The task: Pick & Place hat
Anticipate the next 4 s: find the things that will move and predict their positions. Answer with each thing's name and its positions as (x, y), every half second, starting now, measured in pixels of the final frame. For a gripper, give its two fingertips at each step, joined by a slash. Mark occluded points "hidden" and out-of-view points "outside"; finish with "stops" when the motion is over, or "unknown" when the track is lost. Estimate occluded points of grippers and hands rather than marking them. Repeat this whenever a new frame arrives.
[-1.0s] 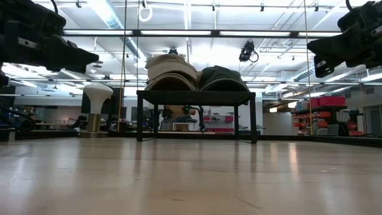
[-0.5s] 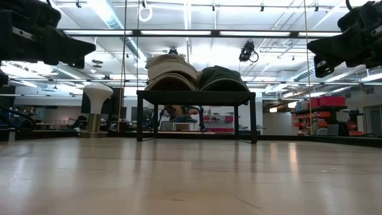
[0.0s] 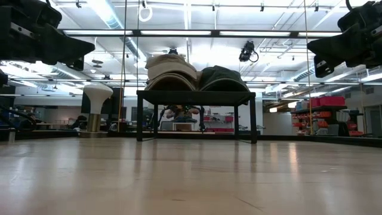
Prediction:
robot's left gripper: (91, 49)/(90, 49) (93, 45)/(91, 43) stops

